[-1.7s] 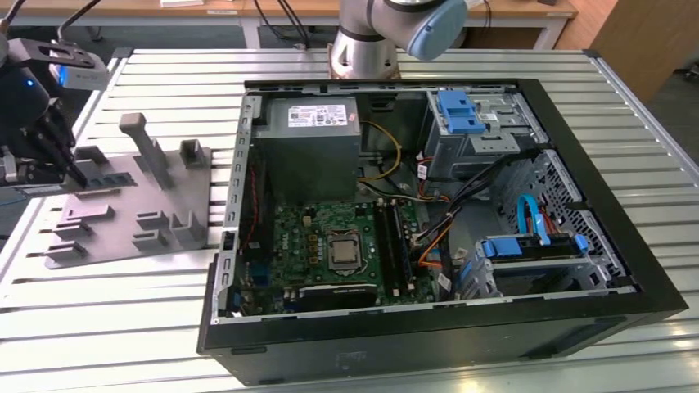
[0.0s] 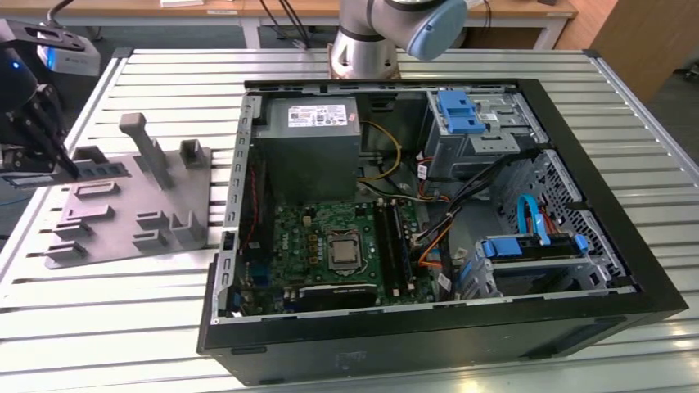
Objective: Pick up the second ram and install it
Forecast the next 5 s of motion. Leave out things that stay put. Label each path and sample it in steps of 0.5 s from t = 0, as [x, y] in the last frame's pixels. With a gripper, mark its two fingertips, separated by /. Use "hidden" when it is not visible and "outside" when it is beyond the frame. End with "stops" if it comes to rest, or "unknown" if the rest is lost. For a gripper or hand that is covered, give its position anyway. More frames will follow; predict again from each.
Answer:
RAM stick: [66, 176] [62, 173] [60, 171] [58, 169] [57, 166] [55, 164] [53, 161] [50, 158] [48, 156] [45, 153] [42, 151]
gripper: [68, 175]/[67, 178] [66, 173]/[65, 176] [64, 170]/[63, 173] [62, 168]/[61, 171] [60, 166]/[59, 169] [57, 163]/[57, 166] [55, 160]/[54, 163] [52, 157]/[51, 160] [50, 155]/[49, 158] [48, 152]/[47, 155] [46, 150]/[45, 153]

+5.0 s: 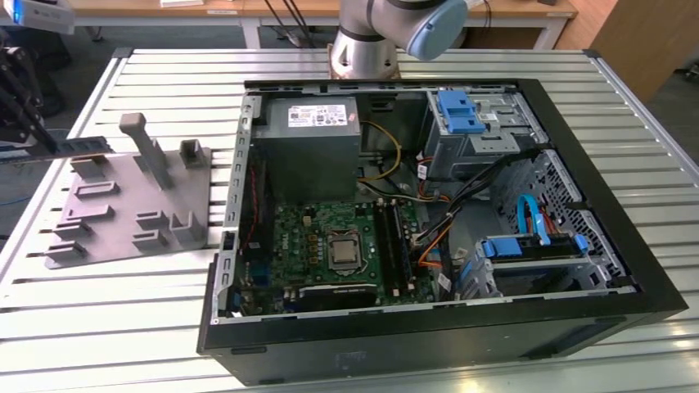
RAM stick: [42, 151] [38, 148] [35, 145] [32, 142] [29, 140] [27, 136] [24, 133] [21, 130] [19, 127] [13, 120] [8, 113]
gripper: [46, 150]/[45, 153] [44, 147]/[43, 150] [41, 144]/[40, 147] [39, 141]/[37, 144] [36, 139]/[35, 141] [34, 136]/[32, 138] [31, 133]/[30, 136] [29, 130]/[27, 133] [25, 126]/[24, 129] [21, 121]/[19, 124] [15, 114]/[13, 117]

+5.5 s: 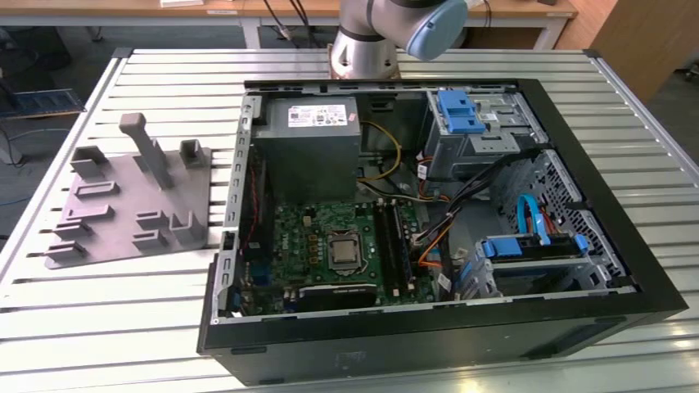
RAM stick: [2, 106] [3, 106] [3, 106] [14, 105] [33, 105] [55, 105] [78, 104] [100, 104] [121, 103] [141, 103] [161, 103]
gripper: [9, 107]/[7, 110] [7, 106]/[6, 108] [7, 105]/[6, 108] [17, 105]/[16, 108] [40, 105]/[39, 108] [63, 104]/[62, 107] [85, 104]/[85, 107] [105, 103]/[105, 106] [126, 103]/[125, 106] [145, 103]/[144, 105] [164, 102]/[164, 105]

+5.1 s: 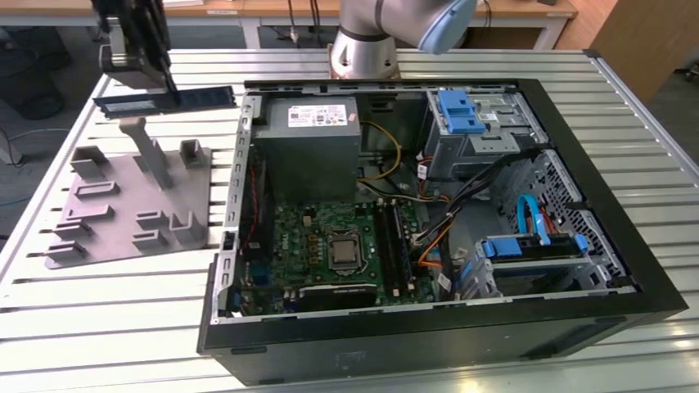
RAM stick: [165, 103] [190, 102] [213, 102] [234, 102] [252, 101] [271, 100] [290, 100] [310, 99] [330, 99] [350, 99] [371, 99]
gripper: [168, 102]/[168, 105] [189, 102]/[188, 104] [217, 101]/[217, 104] [236, 101]/[236, 104] [255, 100]/[255, 103] [273, 100]/[274, 103] [292, 100]/[293, 102] [312, 99]/[312, 102] [332, 99]/[333, 102] [352, 99]/[352, 101] [370, 98]/[371, 101]

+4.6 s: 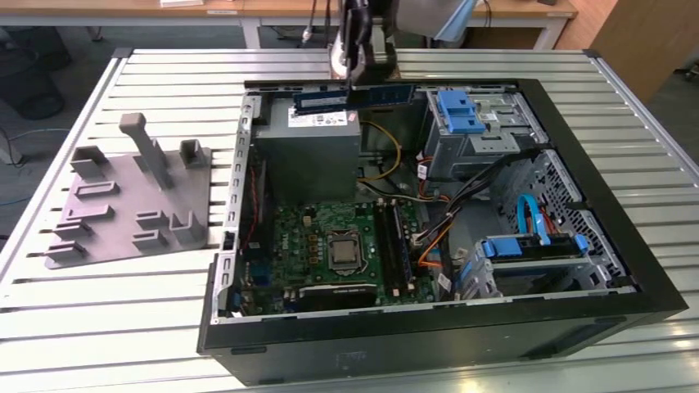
RAM stick: [354, 99] [375, 99] [392, 99] [411, 99] [429, 98] [449, 98] [469, 98] [487, 98] [504, 98] [519, 97] [532, 97]
gripper: [355, 99]/[356, 101] [374, 98]/[375, 101] [392, 98]/[393, 101] [411, 98]/[413, 100] [431, 98]/[432, 100] [450, 97]/[451, 100] [468, 97]/[469, 100] [486, 97]/[487, 99] [504, 97]/[505, 99] [522, 96]/[524, 99] [536, 96]/[537, 99]

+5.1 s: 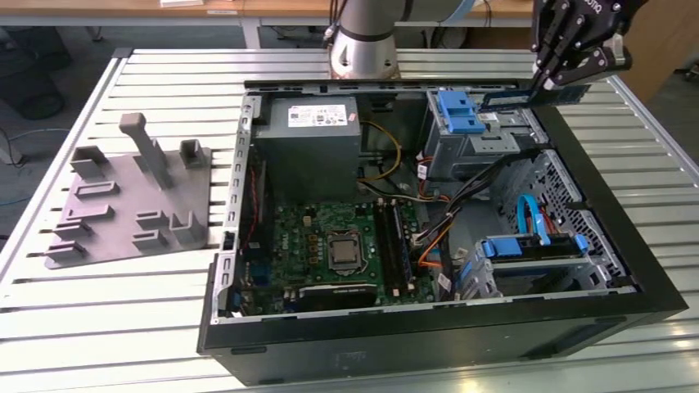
RAM stick: [534, 97] [529, 98] [514, 100] [498, 106] [485, 116] [477, 126] [465, 135] [448, 145] [428, 153] [407, 160] [387, 166]
gripper: [536, 96]/[538, 99] [533, 97]/[534, 99] [515, 100]/[517, 103] [498, 105]/[500, 108] [489, 113]/[490, 116] [481, 123]/[482, 126] [471, 134]/[472, 137] [455, 143]/[456, 146] [436, 152]/[437, 155] [414, 159]/[415, 162] [389, 166]/[390, 169]

